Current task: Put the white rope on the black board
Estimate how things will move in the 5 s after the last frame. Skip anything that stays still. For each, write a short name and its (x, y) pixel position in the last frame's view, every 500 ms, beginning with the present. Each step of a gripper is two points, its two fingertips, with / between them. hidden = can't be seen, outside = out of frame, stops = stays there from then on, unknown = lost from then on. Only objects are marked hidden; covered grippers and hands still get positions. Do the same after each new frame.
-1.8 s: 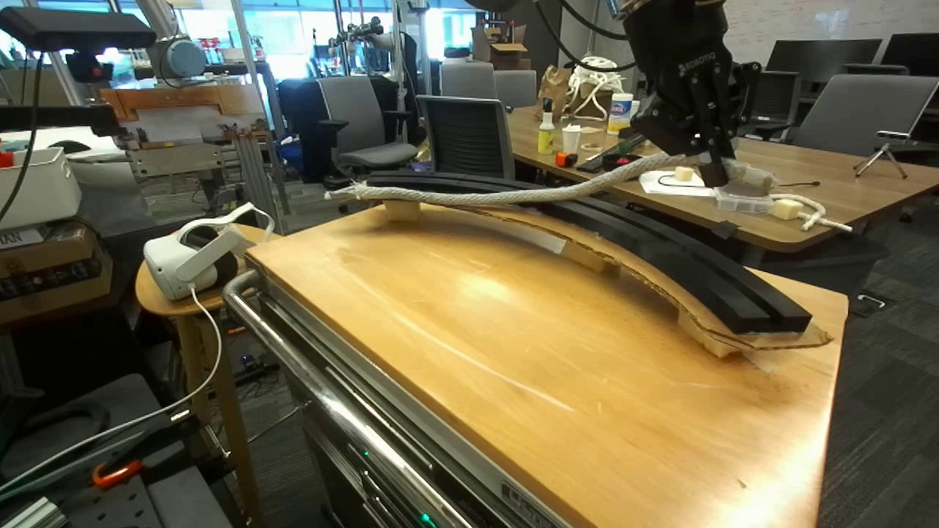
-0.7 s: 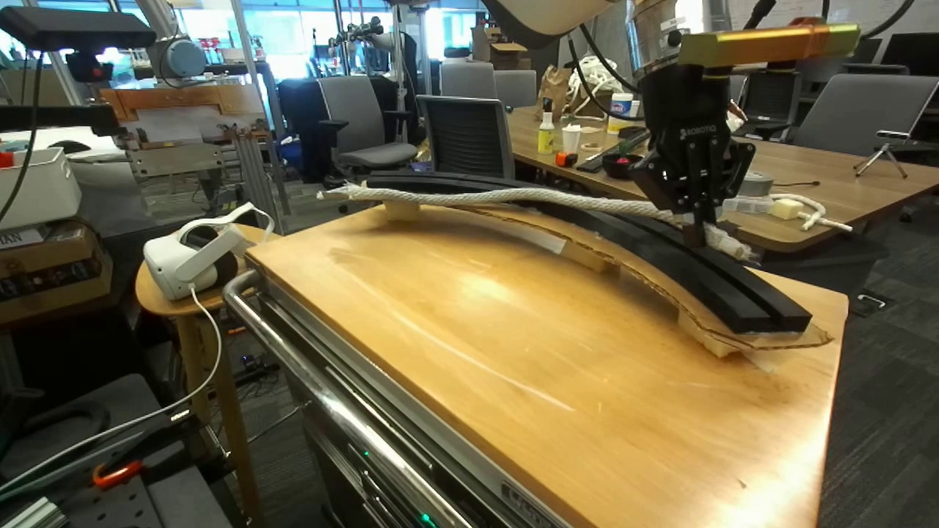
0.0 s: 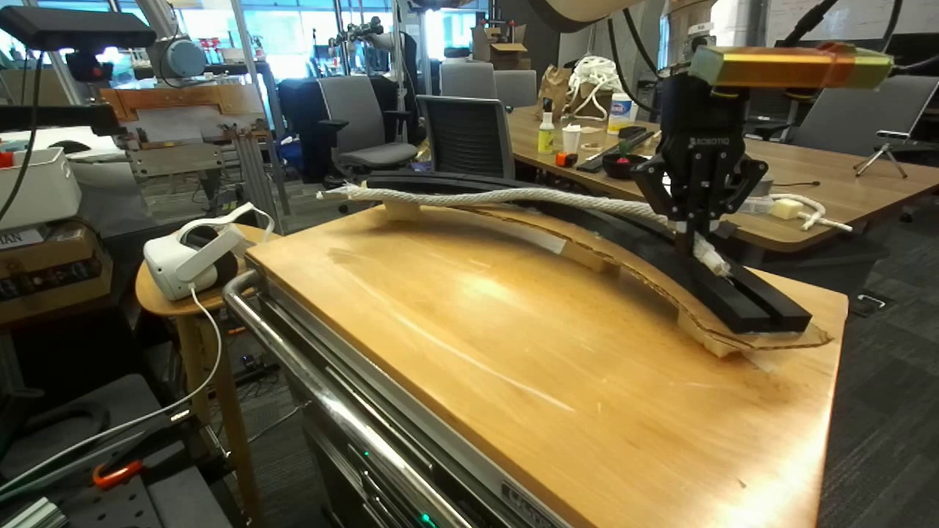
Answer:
white rope: (556, 197) (567, 200) (571, 201) (573, 202) (575, 202) (575, 202) (575, 202) (574, 202) (576, 204) (587, 213) (592, 215)
gripper: (697, 258)/(688, 259) (721, 265)/(711, 265) (729, 269)/(718, 270) (752, 261)/(705, 266) (769, 257)/(729, 261) (744, 261)/(737, 262) (755, 259)/(710, 263) (723, 269)/(719, 270) (726, 271)/(722, 272) (744, 287)/(739, 287) (738, 261)/(711, 262)

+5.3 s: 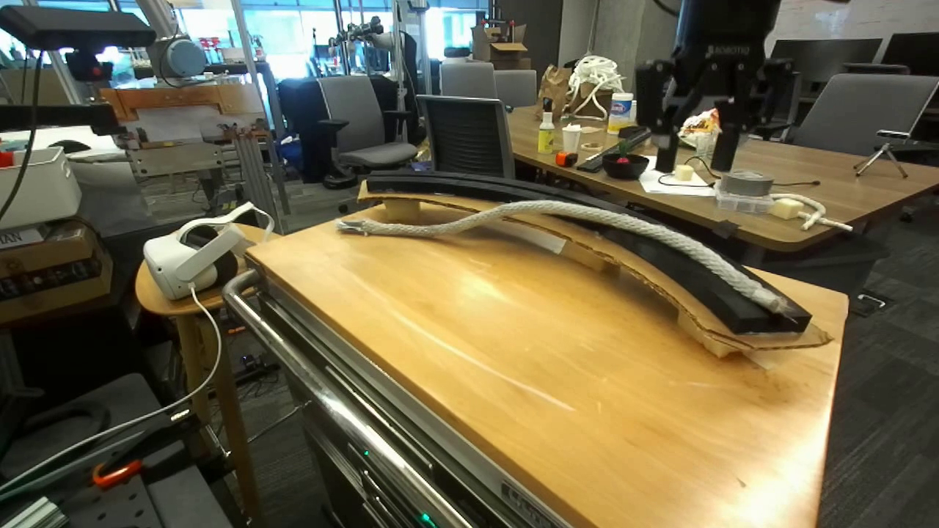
gripper: (721, 179)/(670, 181) (690, 70)/(623, 71) (673, 74)/(615, 78) (629, 111)/(587, 132) (509, 173)/(479, 197) (466, 182)/(435, 210) (438, 197)/(413, 223) (402, 207)/(388, 229) (392, 235)/(388, 244) (391, 241)/(391, 243) (402, 227)/(399, 237)

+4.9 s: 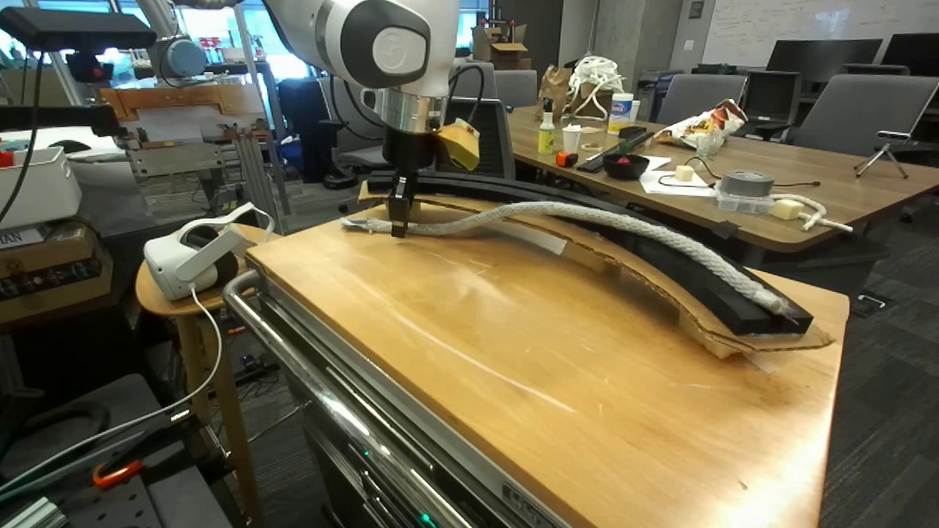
white rope: (593, 214) (594, 215) (596, 215) (597, 216) (597, 216) (597, 216) (594, 216) (592, 216) (607, 224) (622, 231) (622, 232)
gripper: (400, 231)/(397, 238) (404, 224)/(402, 232) (410, 223)/(409, 227) (413, 219)/(412, 227) (414, 218)/(411, 227) (412, 219)/(409, 232) (407, 222)/(405, 235) (402, 230)/(401, 233) (418, 215)/(418, 218) (460, 166)/(459, 170) (481, 131)/(482, 135)

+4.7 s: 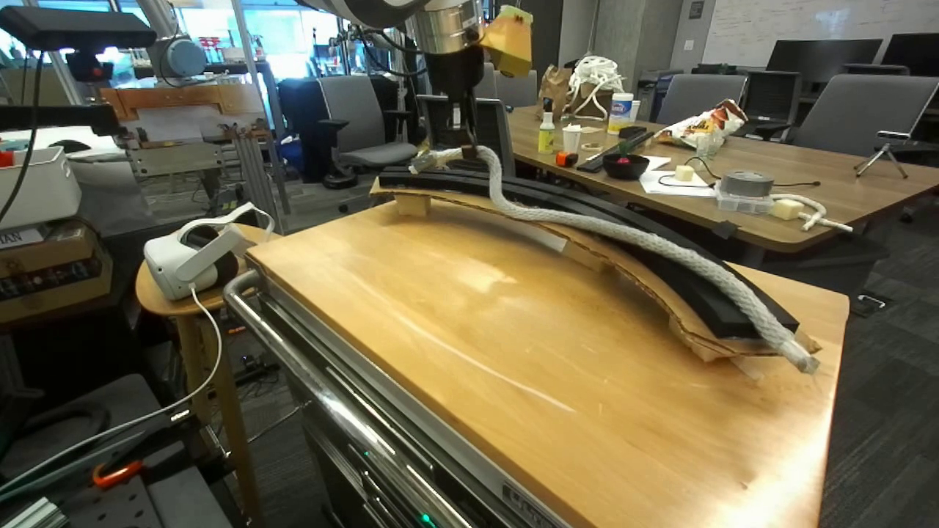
white rope: (627, 233) (620, 231) (613, 226) (597, 204) (594, 201) (593, 203) (592, 204) (592, 204) (596, 206) (600, 208) (603, 210)
gripper: (469, 155)/(469, 159) (480, 123)/(480, 127) (482, 131)/(484, 133) (492, 90)/(495, 92) (504, 92)/(506, 93) (492, 104)/(495, 104) (479, 101)/(482, 102) (480, 110)/(483, 111) (470, 120)/(472, 121) (470, 125)/(471, 126) (463, 140)/(463, 141)

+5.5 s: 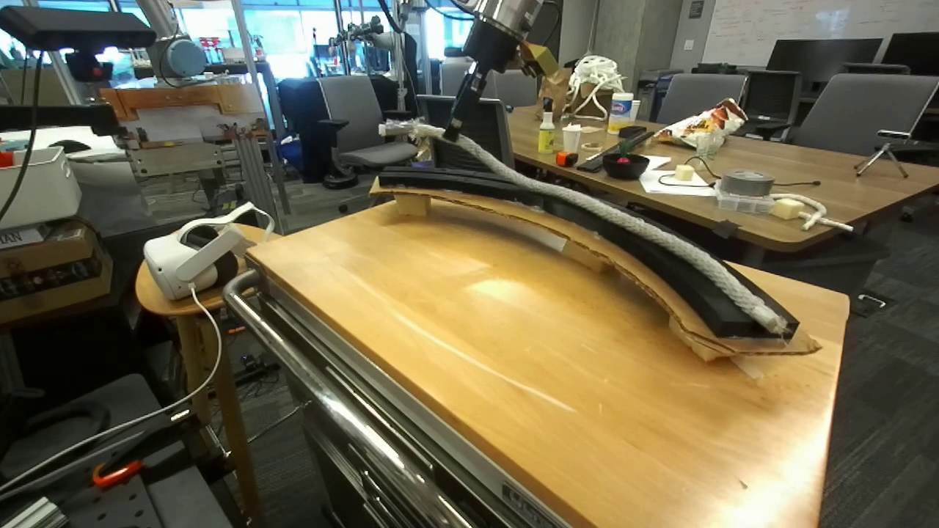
gripper: (450, 141)/(450, 142) (457, 159)/(457, 160) (453, 168)/(454, 169) (451, 160)/(451, 161) (465, 176)/(464, 177) (454, 170)/(453, 171) stops

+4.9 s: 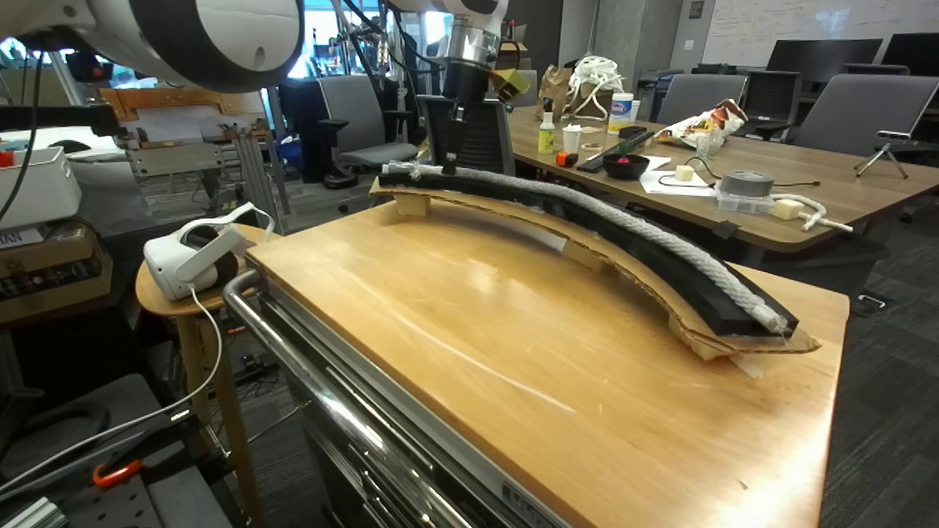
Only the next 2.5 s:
gripper: (449, 175)/(449, 176) (443, 172)/(443, 173) (450, 167)/(449, 169) (468, 112)/(463, 114) (494, 53)/(480, 48) (488, 63)/(475, 58)

